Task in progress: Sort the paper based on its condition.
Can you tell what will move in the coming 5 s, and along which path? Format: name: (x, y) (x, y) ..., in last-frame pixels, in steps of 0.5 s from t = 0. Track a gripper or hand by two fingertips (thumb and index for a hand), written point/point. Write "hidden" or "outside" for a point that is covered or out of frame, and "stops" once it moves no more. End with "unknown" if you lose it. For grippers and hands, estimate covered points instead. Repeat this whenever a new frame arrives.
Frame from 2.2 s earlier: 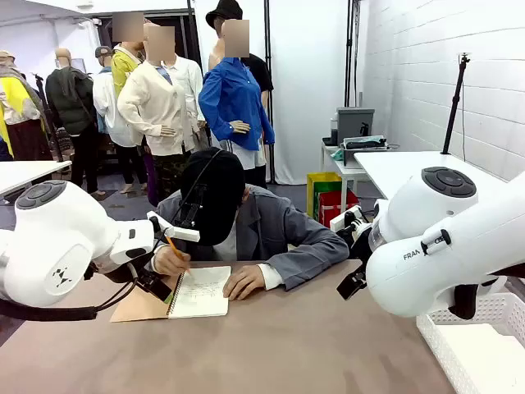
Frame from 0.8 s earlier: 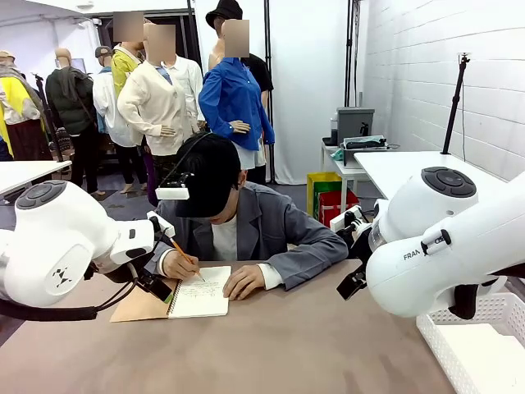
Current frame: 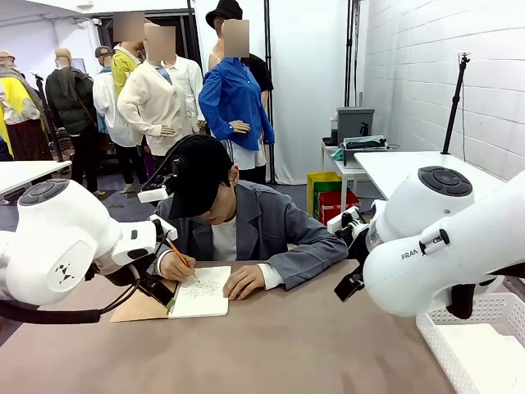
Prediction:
white notebook sheet with handwriting: (202, 291) (202, 291) (202, 291) (202, 291) (202, 291) (202, 291) (202, 291) (201, 291) (201, 290) (202, 288) (203, 277)
orange pencil: (183, 260) (172, 253) (179, 254) (182, 255) (179, 254) (177, 254) (171, 252) (155, 265) (153, 277) (162, 281) (162, 281)
hand on the left: (193, 264)/(194, 273) (181, 257)/(184, 266) (189, 260)/(192, 269) (192, 260)/(193, 269) (189, 260)/(189, 270) (188, 260)/(186, 270) (183, 258)/(183, 268) (165, 269)/(165, 283) (159, 284)/(155, 300) (164, 294)/(156, 311) (165, 294)/(157, 311)
hand on the right: (229, 280)/(224, 295) (229, 280)/(224, 295) (229, 280)/(224, 295) (229, 280)/(224, 295) (229, 280)/(224, 295) (229, 280)/(224, 295) (228, 281)/(223, 295) (204, 291)/(204, 309) (195, 298)/(200, 312) (207, 297)/(212, 302) (218, 283)/(215, 289)
robot's left gripper: (173, 307)/(149, 290) (165, 295)/(145, 279) (134, 265)/(119, 244) (106, 210)/(89, 187) (103, 193)/(84, 169) (104, 193)/(84, 171) (101, 177)/(81, 162) (96, 177)/(75, 163) (93, 175)/(71, 160) (90, 174)/(68, 158) (90, 175)/(67, 159)
robot's right gripper: (368, 281)/(340, 300) (334, 289)/(306, 307) (312, 248)/(283, 261) (307, 189)/(279, 199) (312, 172)/(283, 184) (311, 175)/(283, 186) (316, 161)/(289, 176) (323, 157)/(296, 171) (323, 156)/(297, 171) (327, 153)/(300, 168) (332, 148)/(303, 161)

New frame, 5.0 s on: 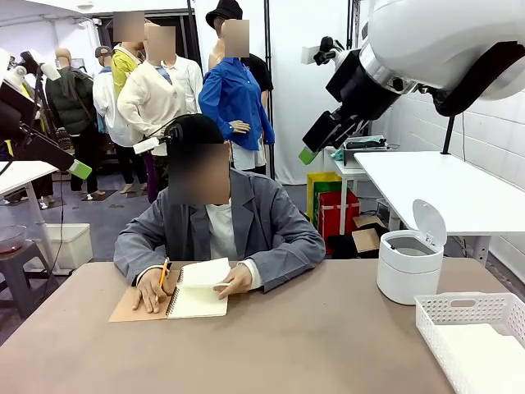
white notebook sheet with handwriting: (203, 277) (206, 276) (217, 268) (219, 262) (230, 258) (255, 256) (265, 260) (276, 264) (286, 268) stops
orange pencil: (162, 281) (162, 281) (162, 281) (177, 261) (174, 252) (153, 259) (163, 260) (173, 262) (184, 263) (192, 268) (193, 272)
hand on the left: (165, 294)/(157, 311) (165, 294)/(157, 311) (167, 294)/(157, 311) (188, 273)/(185, 283) (187, 260)/(188, 267) (163, 262)/(165, 271) (172, 262)/(175, 272) (181, 262)/(185, 273) (189, 262)/(195, 273) (195, 261)/(199, 273) (195, 265)/(197, 274)
hand on the right: (218, 283)/(215, 289) (222, 271)/(219, 282) (238, 269)/(228, 278) (239, 265)/(228, 273) (249, 259)/(239, 267) (272, 254)/(263, 264) (279, 257)/(272, 268) (286, 261)/(280, 271) (293, 264)/(288, 275) stops
robot's right gripper: (332, 148)/(303, 161) (335, 141)/(305, 154) (335, 141)/(305, 154) (335, 141)/(305, 154) (335, 141)/(305, 154) (335, 141)/(305, 154) (335, 141)/(305, 154) (345, 167)/(313, 171) (351, 206)/(316, 194) (353, 227)/(319, 208) (353, 228)/(318, 208)

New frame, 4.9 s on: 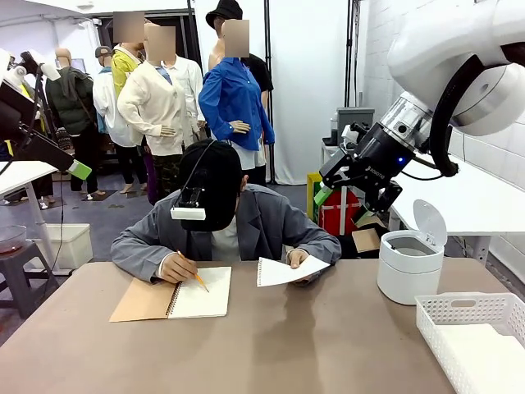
white notebook sheet with handwriting: (289, 271) (290, 271) (290, 270) (291, 269) (292, 269) (294, 272) (299, 263) (331, 242) (364, 220) (403, 232) (447, 266)
hand on the right: (294, 267)/(290, 277) (294, 267)/(290, 277) (294, 266)/(290, 277) (294, 266)/(290, 277) (294, 265)/(291, 277) (294, 265)/(291, 277) (294, 264)/(289, 275) (294, 265)/(284, 272) (293, 267)/(279, 269) stops
robot's right gripper: (352, 224)/(317, 205) (348, 254)/(317, 225) (338, 281)/(307, 250) (317, 287)/(294, 253) (306, 283)/(294, 266) (300, 274)/(300, 274) (298, 266)/(298, 265) (304, 235)/(304, 235) (348, 210)/(348, 210) (398, 205)/(398, 205) (437, 252)/(437, 252)

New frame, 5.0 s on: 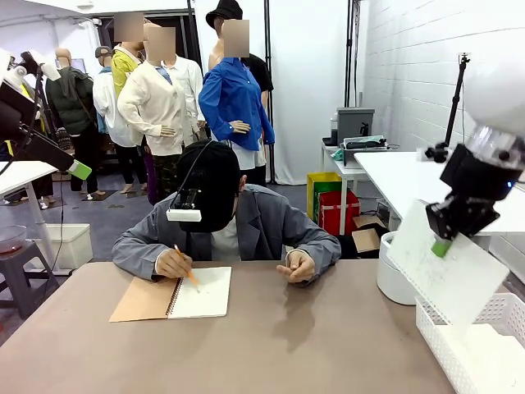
white notebook sheet with handwriting: (447, 266) (475, 303) (482, 323) (477, 328) (477, 328) (481, 347) (486, 357) (486, 361) stops
orange pencil: (187, 268) (188, 267) (188, 265) (189, 266) (189, 267) (189, 269) (189, 272) (168, 276) (160, 281) (161, 286) (164, 289)
hand on the left: (190, 262)/(190, 272) (191, 260)/(191, 270) (191, 259)/(191, 269) (192, 259)/(192, 268) (193, 260)/(193, 270) (193, 262)/(193, 272) (192, 264)/(192, 274) (174, 273)/(174, 282) (169, 278)/(167, 289) (172, 280)/(167, 295) (175, 286)/(170, 300)
hand on the right: (293, 268)/(276, 268) (292, 268)/(276, 268) (291, 268)/(276, 268) (291, 268)/(275, 268) (290, 268)/(275, 268) (290, 269)/(274, 268) (289, 270)/(273, 269) (239, 282)/(234, 294) (216, 287)/(216, 302) (211, 288)/(212, 298) (212, 289)/(212, 293)
robot's right gripper: (437, 252)/(437, 252) (463, 293)/(463, 293) (475, 317)/(474, 317) (467, 323)/(467, 323) (468, 321)/(467, 321) (482, 324)/(465, 322) (519, 314)/(474, 312) outside/(477, 294) outside/(477, 293) (512, 283)/(465, 290) (446, 234)/(412, 249)

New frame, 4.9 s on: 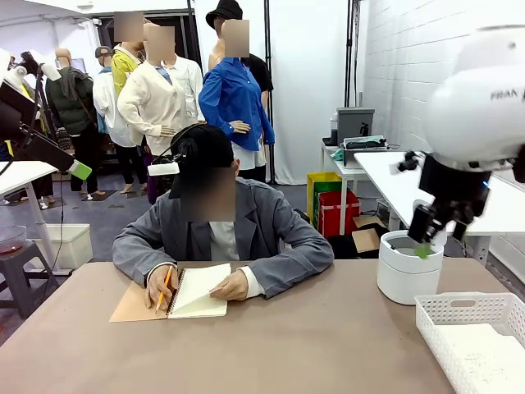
mostly blank white notebook sheet: (200, 286) (213, 279) (223, 274) (207, 266) (205, 258) (271, 251) (292, 249) stops
orange pencil: (164, 289) (165, 290) (168, 284) (173, 271) (175, 265) (179, 265) (188, 265) (191, 268) stops
hand on the left: (176, 286)/(170, 300) (176, 285)/(171, 299) (178, 277)/(175, 291) (180, 265)/(180, 277) (180, 256)/(185, 267) (185, 260)/(187, 268) (190, 261)/(194, 270) stops
hand on the right: (210, 291)/(212, 295) (230, 280)/(225, 287) (246, 269)/(236, 280) (233, 259)/(222, 271) (231, 257)/(220, 268) (274, 254)/(264, 266) (287, 249)/(275, 259) stops
robot's right gripper: (461, 245)/(425, 260) (394, 190)/(368, 205) (332, 161)/(306, 169) (310, 132)/(283, 139) (301, 127)/(274, 131) (300, 125)/(273, 129) (300, 125)/(273, 129) (302, 127)/(275, 130) (322, 155)/(292, 145) (343, 202)/(309, 182) (344, 232)/(308, 208)

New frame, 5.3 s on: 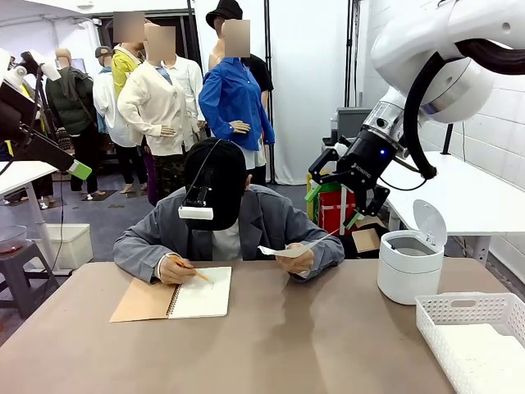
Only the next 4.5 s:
mostly blank white notebook sheet: (296, 248) (297, 248) (297, 247) (297, 247) (298, 246) (299, 244) (320, 252) (373, 277) (426, 288) (469, 296)
robot's right gripper: (344, 228)/(308, 204) (341, 243)/(311, 213) (329, 256)/(302, 224) (319, 265)/(296, 235) (309, 260)/(299, 247) (303, 252)/(303, 252) (308, 243)/(308, 243) (361, 261)/(360, 261) (412, 275)/(412, 275) (454, 272)/(453, 272)

